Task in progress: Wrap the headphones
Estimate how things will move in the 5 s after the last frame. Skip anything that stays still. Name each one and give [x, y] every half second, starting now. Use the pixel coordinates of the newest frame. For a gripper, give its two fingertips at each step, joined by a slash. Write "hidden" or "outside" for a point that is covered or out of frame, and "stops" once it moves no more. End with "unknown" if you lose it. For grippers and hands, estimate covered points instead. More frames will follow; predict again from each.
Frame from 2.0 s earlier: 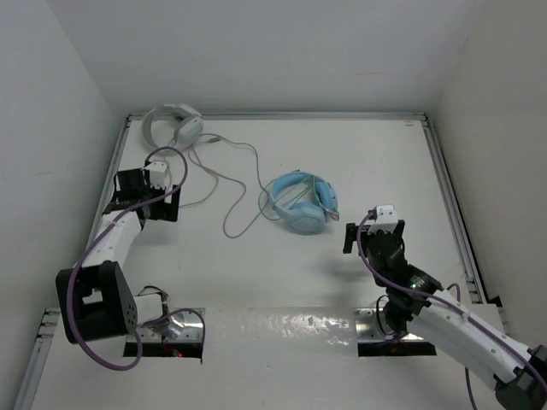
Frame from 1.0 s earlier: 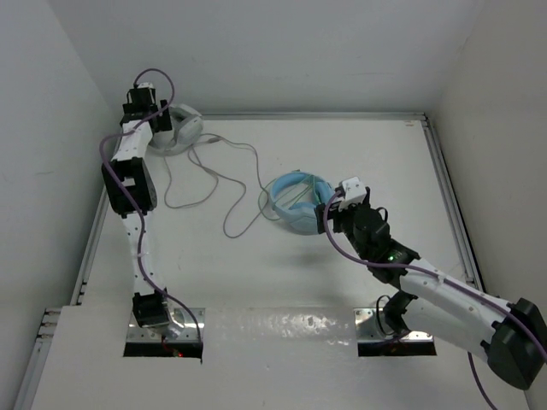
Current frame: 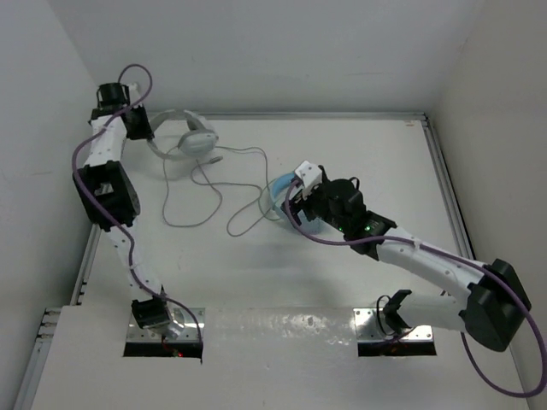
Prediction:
white headphones with grey cable: [183, 136] [169, 93] [206, 110] [205, 110] [216, 170] [216, 184] [211, 172] [207, 169] [182, 123] [180, 100] [182, 104]
robot's left gripper: [152, 135]/[153, 135] [117, 63]/[118, 63] [170, 93]/[171, 93] [168, 90]/[170, 90] [188, 127]/[189, 128] [192, 163]/[192, 164] [169, 136]/[171, 137] [166, 148]/[167, 148] [137, 119]/[138, 119] [137, 85]/[139, 86] [138, 85]/[140, 85]
robot's right gripper: [281, 206]/[302, 185] [239, 208]/[250, 175] [198, 222]/[204, 192] [194, 193]/[194, 193] [244, 162]/[244, 162] [241, 153]/[241, 153] [230, 151]/[230, 151] [205, 170]/[205, 169] [166, 195]/[169, 192] [213, 235]/[219, 208] [227, 226]/[236, 200]

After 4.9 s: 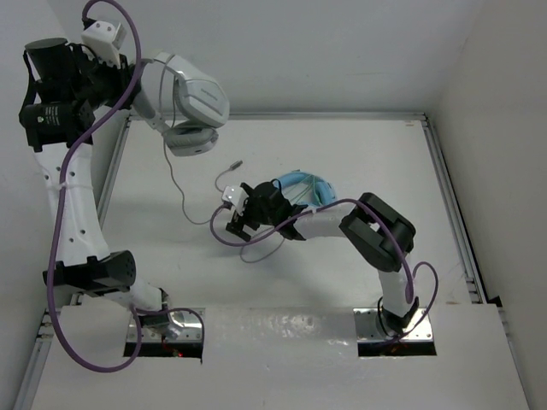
white headphones with grey cable: [182, 103] [185, 110] [189, 132] [196, 202] [186, 157] [202, 118] [199, 114] [204, 119] [203, 113] [202, 112] [198, 104]
robot's left gripper: [138, 85]/[140, 85] [140, 89]/[142, 90] [152, 112]/[154, 113] [161, 188]/[162, 189] [160, 145]/[161, 145] [162, 107]/[164, 107] [157, 97]/[158, 97] [165, 107]/[167, 108] [170, 112]/[172, 112] [174, 115]/[175, 115] [157, 75]/[158, 75]
robot's right gripper: [230, 230]/[239, 204] [216, 200]/[224, 183] [226, 181]/[226, 181] [245, 125]/[245, 125] [187, 187]/[187, 187] [196, 231]/[206, 210] [224, 226]/[236, 200] [210, 219]/[217, 194] [189, 193]/[189, 193] [175, 222]/[180, 208] [189, 213]/[196, 198]

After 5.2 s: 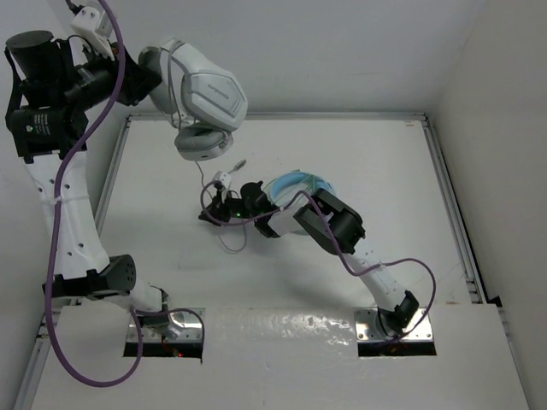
white headphones with grey cable: [196, 98] [194, 190] [204, 192] [208, 162] [193, 129] [191, 156] [203, 151] [210, 130] [201, 102] stops
robot's left gripper: [158, 76]/[160, 76] [166, 169]/[167, 170] [171, 166]/[172, 167] [169, 146]/[171, 146] [151, 118]/[152, 118] [146, 136]/[147, 137] [167, 142]/[168, 143] [177, 116]/[178, 116] [165, 103]/[166, 103] [159, 85]/[160, 85] [161, 84]/[162, 84]
robot's right gripper: [200, 214]/[201, 212] [239, 137]/[239, 137] [229, 157]/[229, 157] [191, 170]/[191, 170] [169, 180]/[169, 180] [236, 109]/[236, 109] [241, 102]/[241, 102] [164, 159]/[164, 159] [183, 220]/[193, 203] [224, 232]/[227, 204] [221, 209]/[226, 183]

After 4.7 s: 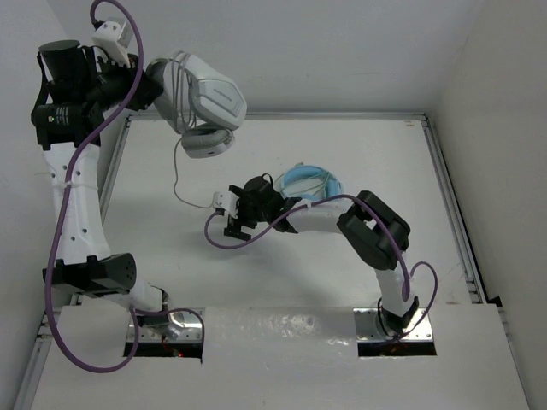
white headphones with grey cable: [197, 103] [198, 103] [199, 122] [204, 179] [208, 190] [213, 165] [217, 139] [219, 124] [221, 128] [214, 148] [209, 158]
robot's left gripper: [161, 87]/[162, 87] [161, 83]/[163, 84] [163, 85]/[164, 85] [173, 161]/[174, 162] [176, 169]/[177, 170] [175, 158]/[176, 159] [187, 127]/[188, 128] [182, 127]/[183, 127] [181, 135]/[183, 136] [179, 143]/[181, 144] [176, 150]/[177, 150]
robot's right gripper: [230, 232]/[234, 204] [217, 217]/[218, 191] [204, 210]/[204, 210] [252, 147]/[252, 147] [234, 136]/[234, 136] [237, 144]/[237, 144] [180, 187]/[180, 187] [194, 197]/[196, 195] [207, 196]/[216, 189] [225, 211]/[238, 194] [243, 214]/[255, 193]

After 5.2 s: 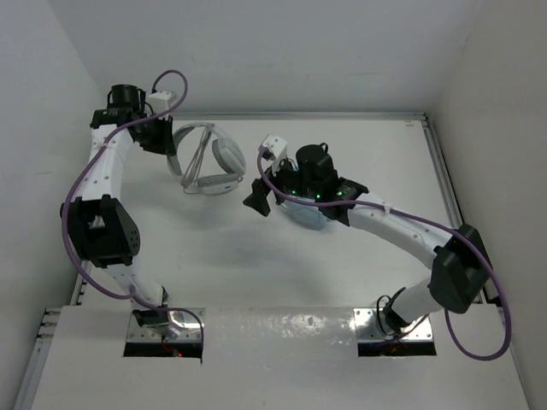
white headphones with grey cable: [208, 159] [220, 165] [222, 163] [224, 164] [238, 151] [238, 142] [238, 143] [235, 145] [237, 148] [234, 144] [236, 141]
robot's left gripper: [175, 152]/[176, 152] [187, 153]/[188, 153] [188, 156]/[189, 156] [170, 127]/[194, 144] [185, 129]/[190, 164] [207, 137]/[207, 173] [218, 141]/[211, 173] [217, 142]/[212, 161] [216, 150]/[214, 162] [207, 159]/[209, 169] [210, 152]/[212, 163]
robot's right gripper: [244, 200]/[261, 177] [224, 164]/[247, 147] [238, 160]/[246, 155] [241, 163]/[250, 157] [252, 162]/[261, 160] [247, 152]/[255, 153] [246, 155]/[254, 156] [243, 156]/[251, 157] [245, 161]/[254, 162] [244, 145]/[266, 141] [248, 135]/[269, 131]

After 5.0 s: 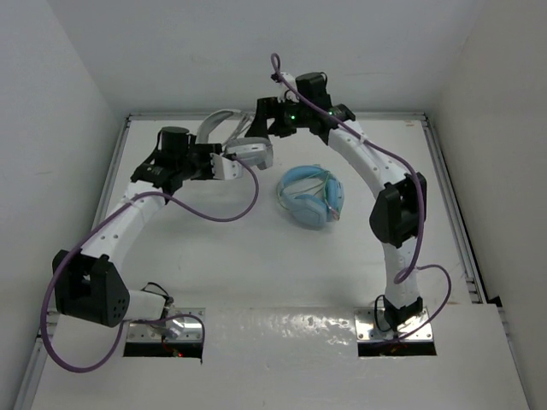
white headphones with grey cable: [236, 141] [170, 149] [135, 145] [127, 182] [144, 188] [146, 191] [141, 200] [135, 208] stops
robot's left gripper: [209, 153]/[211, 164] [189, 163]/[190, 172] [155, 154]/[159, 159] [158, 199]/[160, 200] [163, 210]/[179, 221] [154, 165]/[182, 180] [135, 182]/[136, 182] [138, 209]/[138, 210] [123, 194]/[140, 197] [66, 183]/[101, 173] [43, 187]/[77, 169]
robot's right gripper: [247, 135]/[267, 130] [268, 142]/[293, 137] [274, 150]/[299, 142] [270, 177]/[293, 167] [271, 177]/[294, 167] [271, 178]/[295, 168] [281, 194]/[304, 183] [282, 195]/[305, 183] [281, 195]/[305, 183] [306, 188]/[334, 181] [350, 176]/[382, 176]

